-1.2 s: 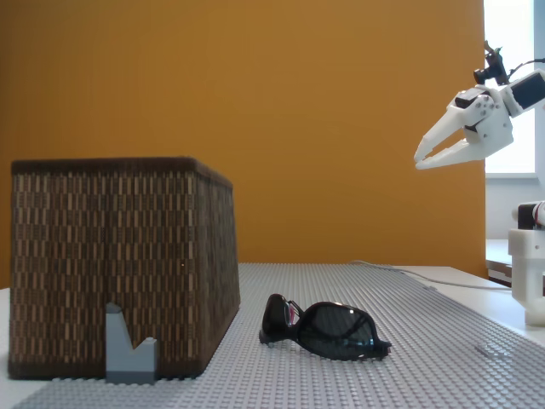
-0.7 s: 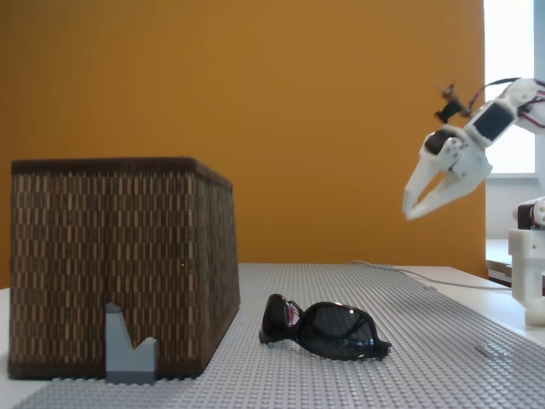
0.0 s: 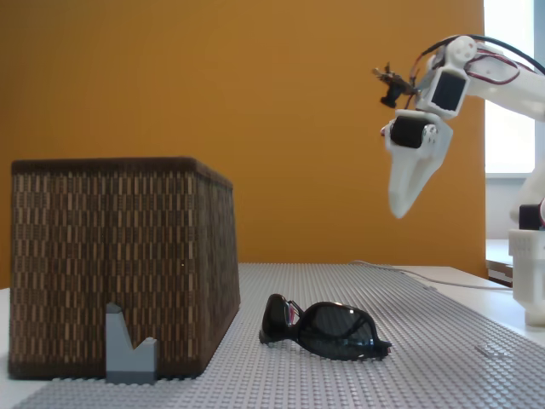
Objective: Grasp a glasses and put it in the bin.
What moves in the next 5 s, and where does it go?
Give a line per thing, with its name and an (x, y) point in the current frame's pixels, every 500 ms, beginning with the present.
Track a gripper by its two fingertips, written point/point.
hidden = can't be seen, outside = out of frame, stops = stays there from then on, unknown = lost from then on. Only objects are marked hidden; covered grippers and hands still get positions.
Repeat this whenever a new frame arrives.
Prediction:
black sunglasses: (322, 329) (322, 329) (322, 329) (327, 327) (332, 326) (333, 325) (333, 325) (331, 316) (291, 226) (233, 161) (180, 146)
gripper: (397, 217)/(397, 217) (399, 267)/(398, 267) (337, 290)/(326, 286) (312, 326)/(296, 321) (303, 289)/(284, 280) (347, 283)/(318, 281) (370, 306)/(340, 310) (357, 320)/(356, 320) (298, 208)/(298, 208) (258, 36)/(258, 36) (188, 83)/(188, 83)

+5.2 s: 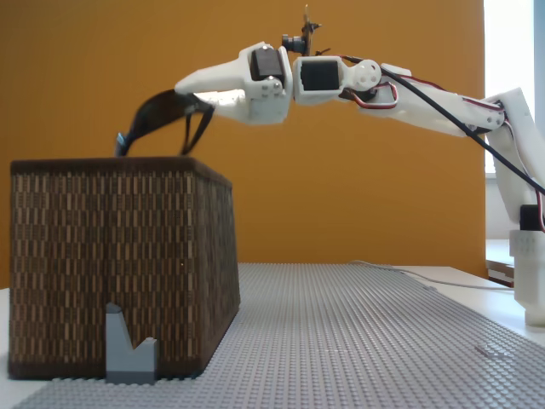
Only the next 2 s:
gripper: (177, 92)/(177, 89) (219, 151)/(207, 127) (322, 36)/outside (392, 97)/(388, 82) (422, 142)/(416, 126)

